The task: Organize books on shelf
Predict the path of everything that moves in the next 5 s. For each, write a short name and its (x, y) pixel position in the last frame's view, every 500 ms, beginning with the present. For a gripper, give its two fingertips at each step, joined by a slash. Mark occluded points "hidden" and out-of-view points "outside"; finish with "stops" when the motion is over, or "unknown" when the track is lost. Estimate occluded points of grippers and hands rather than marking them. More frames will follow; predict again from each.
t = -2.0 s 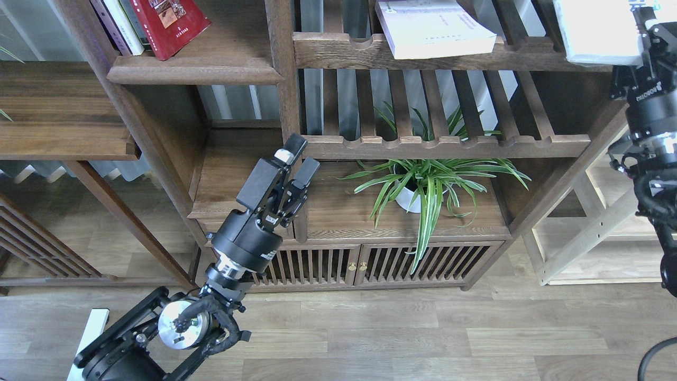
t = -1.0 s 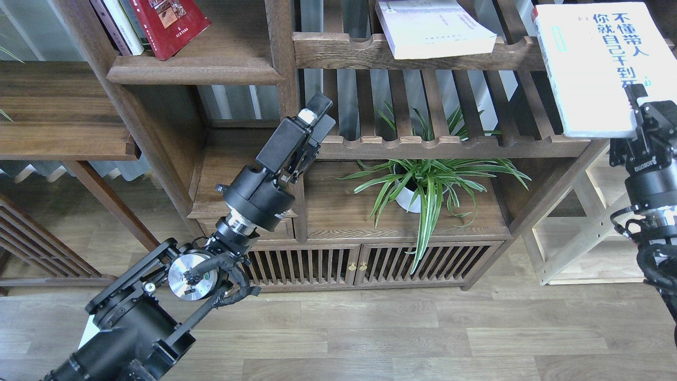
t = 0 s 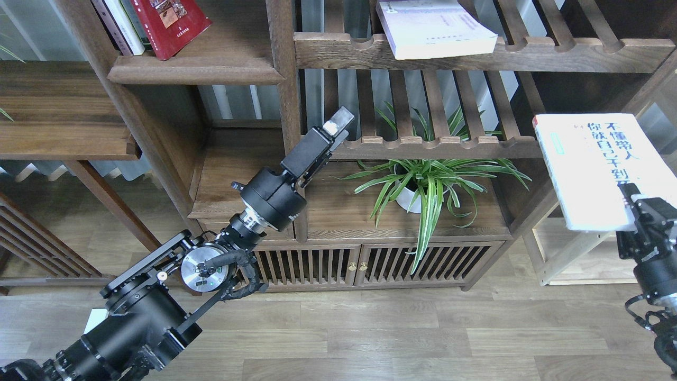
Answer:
white book with blue Chinese title: (606, 170) (557, 176) (517, 174) (479, 175) (451, 176) (423, 178) (398, 168) (381, 160) (353, 159) (351, 165) (350, 167)
robot's left gripper: (335, 103)/(378, 147) (344, 131)/(384, 174) (344, 136)/(386, 172) (351, 156)/(390, 191) (345, 170)/(383, 204) (342, 173)/(379, 207) (340, 171)/(377, 204) (337, 167)/(375, 200) (337, 162)/(375, 195) (344, 168)/(381, 203) (345, 171)/(381, 206)
robot's right gripper: (619, 194)/(616, 194) (565, 195)/(563, 196) (524, 198)/(522, 199) (486, 194)/(484, 195) (456, 203)/(454, 204) (439, 190)/(438, 191) (420, 182)/(418, 183) (399, 165)/(397, 166) (375, 174)/(373, 175) (369, 183)/(367, 184) (367, 185)/(365, 187)

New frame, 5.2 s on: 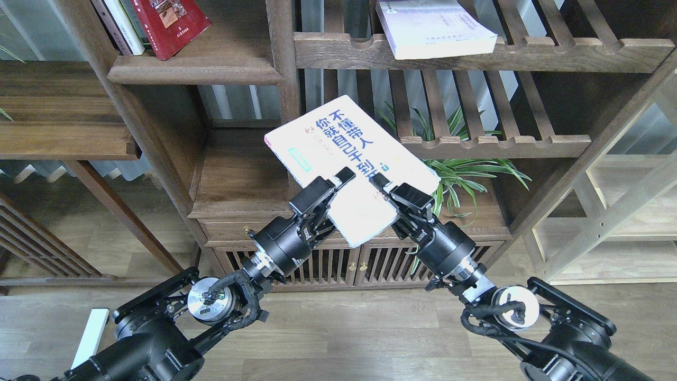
white book with blue Chinese title: (350, 168) (349, 169) (348, 169) (347, 170) (348, 171) (350, 177) (323, 179) (267, 175) (145, 110) (132, 72) (119, 34)
robot's left gripper: (352, 173)/(380, 201) (359, 175)/(375, 191) (362, 184)/(365, 187) (362, 187)/(362, 187) (363, 188)/(363, 188) (380, 202)/(380, 202) (352, 200)/(352, 200) (308, 220)/(308, 220) (183, 161)/(183, 161) (115, 106)/(115, 106) (95, 36)/(95, 36)
robot's right gripper: (366, 185)/(364, 187) (366, 183)/(364, 184) (367, 182)/(365, 184) (378, 178)/(362, 191) (390, 175)/(362, 200) (416, 163)/(385, 187) (432, 148)/(400, 170) (452, 132)/(418, 151) (476, 119)/(442, 140) (500, 118)/(463, 141) (499, 116)/(463, 139)

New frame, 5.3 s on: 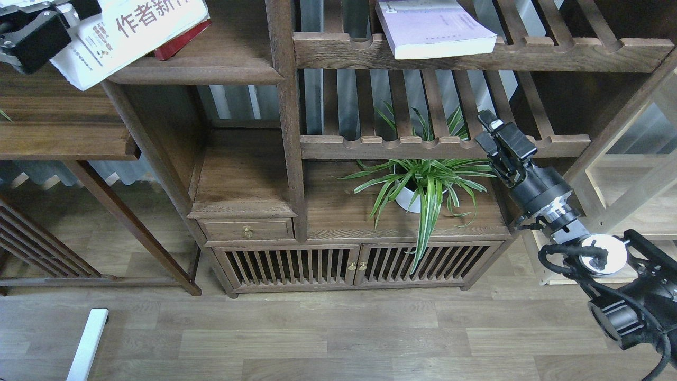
white book with blue Chinese title: (111, 11) (143, 5) (158, 2) (167, 0) (185, 0) (196, 4) (195, 2) (193, 4) (194, 4) (197, 6) (202, 7)
robot's left gripper: (103, 1)/(103, 1) outside outside outside outside outside outside outside outside outside outside
robot's right gripper: (499, 116)/(463, 139) (499, 117)/(463, 140) (499, 118)/(462, 140) (507, 122)/(470, 143) (521, 113)/(482, 133) (529, 118)/(489, 138) (529, 124)/(490, 143) (534, 123)/(494, 142) (533, 128)/(494, 146) stops

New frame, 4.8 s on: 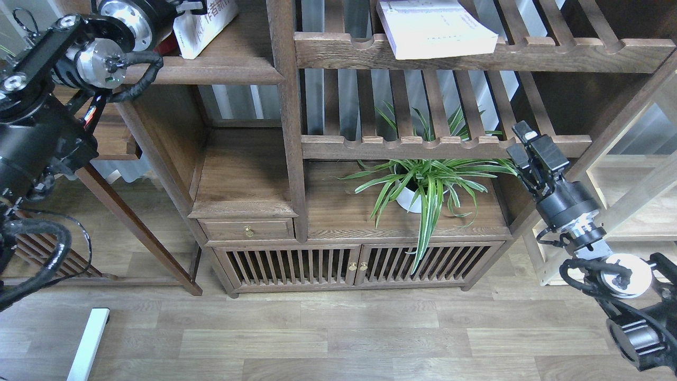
robot's left gripper: outside outside outside outside outside outside outside outside (214, 45)/(271, 85) (261, 119)/(306, 154) (291, 148)/(331, 185)
robot's right gripper: (533, 130)/(494, 149) (536, 132)/(497, 151) (532, 134)/(494, 153) (529, 136)/(491, 155) (536, 135)/(498, 156) (557, 128)/(517, 148) (565, 135)/(524, 153) (594, 117)/(550, 130) (670, 53)/(622, 52) (631, 59)/(594, 58) (604, 50)/(563, 48)

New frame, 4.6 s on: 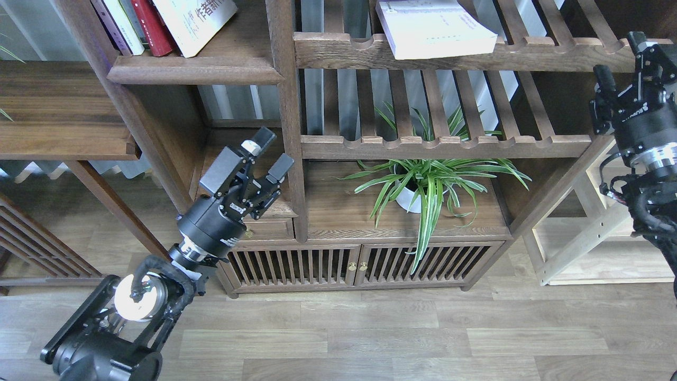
robot's left gripper: (271, 128)/(315, 164) (294, 155)/(333, 191) (297, 158)/(336, 195) stops
robot's right gripper: (624, 62)/(588, 61) (579, 41)/(537, 40) (539, 50)/(495, 55) (515, 40)/(472, 45) (497, 33)/(454, 41) (483, 36)/(439, 47) (459, 39)/(417, 51) (443, 37)/(401, 50) (443, 33)/(409, 43) (443, 38)/(415, 46) (446, 40)/(420, 47)

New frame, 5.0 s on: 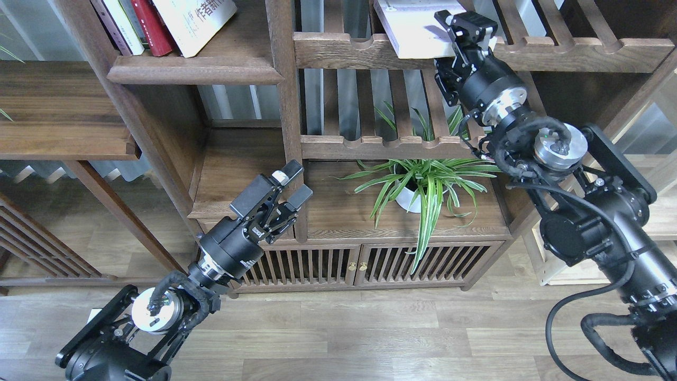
pale lavender book: (427, 19) (432, 19) (439, 8) (476, 4) (524, 20) (482, 70) (438, 73) (391, 94) (366, 106) (347, 119) (342, 124)
robot's left gripper: (296, 161)/(335, 199) (297, 161)/(335, 199) (299, 162)/(338, 200) (300, 161)/(338, 199) (301, 160)/(339, 199) (319, 153)/(355, 194) (299, 101)/(341, 136) (314, 107)/(355, 144) (318, 106)/(358, 143) (318, 105)/(359, 142) (328, 112)/(365, 147)
robot's right gripper: (446, 40)/(419, 47) (451, 36)/(432, 41) (454, 28)/(446, 29) (480, 25)/(478, 25) (531, 33)/(530, 34) (492, 100)/(491, 100) (446, 98)/(445, 99) (399, 124)/(398, 125) (383, 131)/(382, 132) (366, 140)/(365, 141) (362, 145)/(361, 146)

